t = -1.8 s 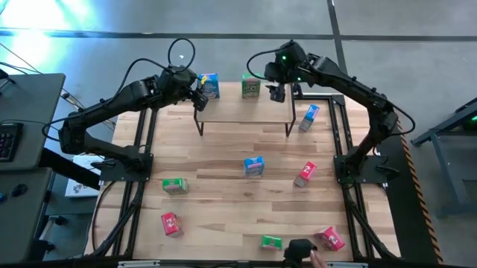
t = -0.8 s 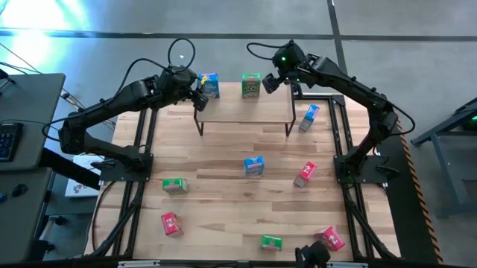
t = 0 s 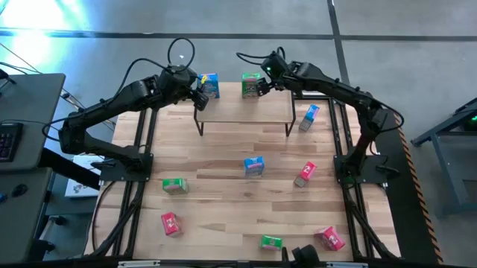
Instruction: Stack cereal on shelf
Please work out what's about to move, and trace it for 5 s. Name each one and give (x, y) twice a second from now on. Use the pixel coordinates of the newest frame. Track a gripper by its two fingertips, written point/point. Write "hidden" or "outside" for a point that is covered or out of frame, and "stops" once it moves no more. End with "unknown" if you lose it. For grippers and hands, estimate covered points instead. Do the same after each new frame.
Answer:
robot's left gripper: (195, 80)/(204, 87) (195, 80)/(204, 87) (195, 80)/(204, 87) (194, 82)/(203, 89) (193, 85)/(201, 94) (194, 95)/(202, 103) (199, 107)/(206, 113) (202, 114)/(209, 120) stops
robot's right gripper: (262, 83)/(276, 78) (259, 82)/(272, 77) (261, 80)/(274, 75) (267, 83)/(280, 74) (273, 106)/(283, 93) (271, 135)/(273, 119) (287, 150)/(285, 133) (316, 162)/(311, 146) (318, 170)/(310, 155) (313, 174)/(304, 160) (311, 175)/(303, 161)

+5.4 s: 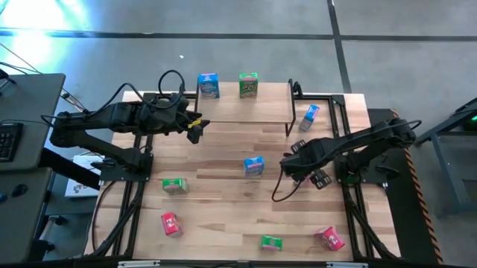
pink cereal box: (305, 174) (305, 174) (305, 174) (305, 174) (304, 174) (302, 174) (298, 173) (289, 167) (278, 155) (267, 119) (268, 95)
robot's left gripper: (202, 115)/(209, 122) (202, 115)/(209, 122) (202, 115)/(209, 122) (202, 115)/(209, 122) (200, 110)/(208, 117) (194, 97)/(203, 102) (189, 88)/(199, 94) (185, 82)/(195, 88) (184, 76)/(194, 82) stops
robot's right gripper: (312, 175)/(303, 161) (312, 174)/(304, 160) (314, 176)/(305, 163) (313, 175)/(306, 163) (313, 175)/(307, 166) (309, 176)/(305, 166) (303, 173)/(301, 163) (299, 169)/(298, 162) (286, 152)/(287, 145) (277, 117)/(280, 110) (276, 93)/(279, 86)

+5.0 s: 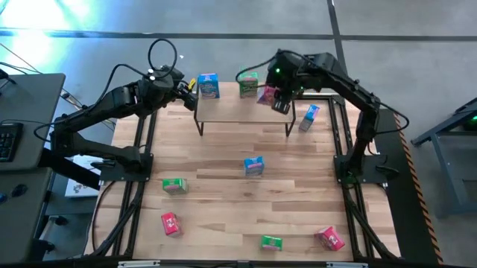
pink cereal box: (268, 95) (278, 83) (282, 78) (279, 82) (279, 82) (279, 83) (281, 86) stops
robot's right gripper: (276, 93)/(279, 86) (290, 75)/(293, 68) (288, 77)/(290, 69) (283, 81)/(285, 74) (284, 80)/(286, 73) (284, 80)/(286, 73) (284, 85)/(286, 78) (284, 86)/(286, 78) (285, 85)/(287, 77) stops

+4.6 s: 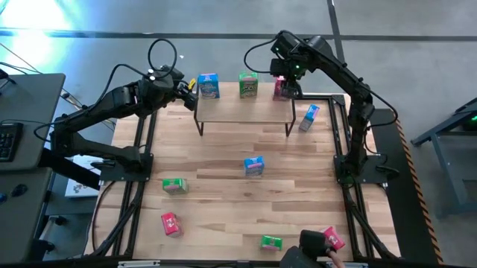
robot's left gripper: (184, 76)/(194, 83) (184, 76)/(194, 83) (184, 76)/(194, 83) (185, 76)/(194, 83) (186, 77)/(195, 84) (186, 77)/(196, 84) (199, 91)/(206, 100) (203, 102)/(209, 111) (203, 117)/(207, 127) (200, 120)/(205, 131) (201, 120)/(205, 131)
robot's right gripper: (284, 86)/(286, 76) (284, 85)/(287, 73) (282, 81)/(285, 69) (281, 83)/(285, 70) (277, 94)/(282, 81) (268, 116)/(272, 103) (265, 133)/(269, 120) (267, 143)/(267, 129) (265, 161)/(263, 148) (261, 167)/(260, 155) (260, 167)/(258, 155)

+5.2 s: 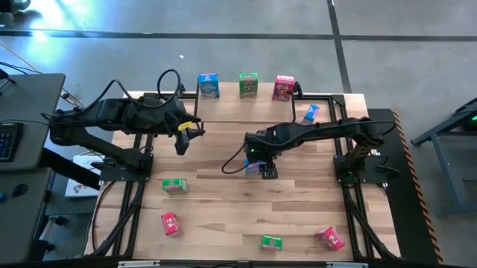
blue cereal box: (254, 166) (254, 166) (254, 165) (251, 164) (244, 159) (237, 151) (237, 145) (236, 138) stops
robot's left gripper: (201, 120)/(205, 131) (202, 120)/(205, 131) (202, 118)/(206, 129) (202, 118)/(206, 129) (203, 118)/(206, 130) (209, 121)/(211, 133) (217, 126)/(219, 138) (225, 132)/(227, 144) (227, 132)/(229, 144) (229, 130)/(230, 142) (230, 130)/(232, 142)
robot's right gripper: (260, 167)/(258, 155) (259, 166)/(258, 154) (259, 167)/(258, 157) (259, 165)/(258, 159) (250, 158)/(250, 151) (247, 147)/(247, 139) (245, 140)/(246, 133) (245, 139)/(246, 132) (245, 141)/(245, 133) stops

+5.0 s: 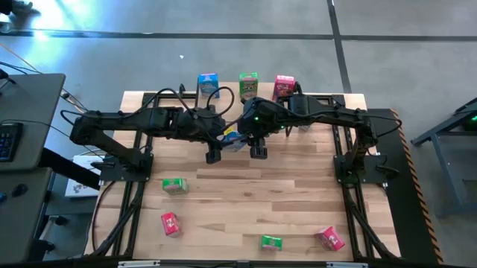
blue cereal box: (236, 140) (236, 140) (233, 136) (228, 129) (224, 122) (208, 102) (211, 92) (211, 98) (210, 103) stops
robot's left gripper: (230, 130)/(232, 142) (230, 132)/(231, 142) (230, 132)/(231, 141) (229, 129)/(230, 138) (219, 114)/(221, 123) (202, 94)/(204, 103) (204, 85)/(207, 93) (205, 89)/(207, 97) (205, 97)/(206, 104) (202, 94)/(203, 101) (207, 94)/(207, 101)
robot's right gripper: (242, 142)/(242, 134) (242, 142)/(242, 134) (242, 142)/(242, 133) (244, 141)/(245, 128) (255, 129)/(257, 116) (272, 116)/(275, 104) (287, 117)/(289, 105) (291, 119)/(293, 108) stops

